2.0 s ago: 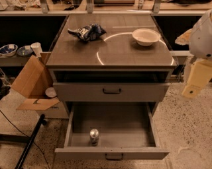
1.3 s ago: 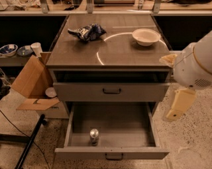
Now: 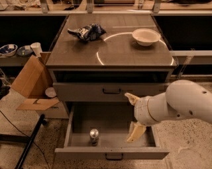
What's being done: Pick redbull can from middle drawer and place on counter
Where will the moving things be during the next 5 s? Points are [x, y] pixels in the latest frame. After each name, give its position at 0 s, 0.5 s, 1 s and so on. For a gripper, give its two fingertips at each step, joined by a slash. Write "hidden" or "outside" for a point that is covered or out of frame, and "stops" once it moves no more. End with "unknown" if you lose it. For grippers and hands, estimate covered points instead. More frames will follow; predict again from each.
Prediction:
silver Red Bull can: [94, 137] [94, 137] [94, 137] [94, 137] [94, 137] [94, 137] [94, 137] [95, 136] [95, 135] [97, 134] [103, 130]
robot gripper with yellow fingers: [125, 94]/[127, 142] [121, 96]/[122, 141] [116, 98]/[118, 140] [111, 100]/[113, 139] [105, 106]/[106, 141] [100, 112]/[100, 145] [96, 116]/[96, 148] [95, 120]/[94, 144] [94, 124]/[93, 141] [95, 125]/[94, 137] [101, 122]/[99, 134]

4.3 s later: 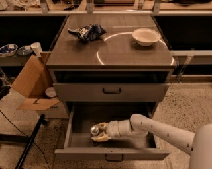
silver Red Bull can: [95, 135] [101, 131] [107, 128] [111, 125] [111, 126] [108, 126] [106, 125] [101, 104] [101, 73] [102, 68] [106, 53]
robot gripper with yellow fingers: [93, 126]/[92, 138] [99, 123]/[97, 135] [104, 119]/[103, 132] [108, 117]/[107, 130] [108, 118]/[107, 130] [104, 116]/[103, 131] [101, 114]/[100, 131] [95, 90]/[93, 111] [97, 55]/[92, 80] [99, 50]/[93, 75] [104, 34]/[99, 60]

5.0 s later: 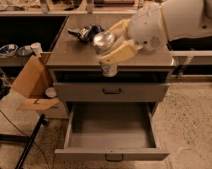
silver Red Bull can: [106, 53] [107, 38] [109, 35] [112, 37] [115, 39] [120, 38] [125, 37] [124, 37] [124, 38] [123, 39] [122, 41]
robot gripper with yellow fingers: [104, 34]/[99, 60] [106, 19]/[100, 41] [109, 17]/[102, 36] [111, 23]/[105, 37] [114, 28]/[109, 38] [119, 28]/[113, 37] [124, 27]/[117, 35] [124, 27]/[117, 35] [123, 28]/[117, 36] [123, 29]/[117, 37] [121, 31]/[116, 38]

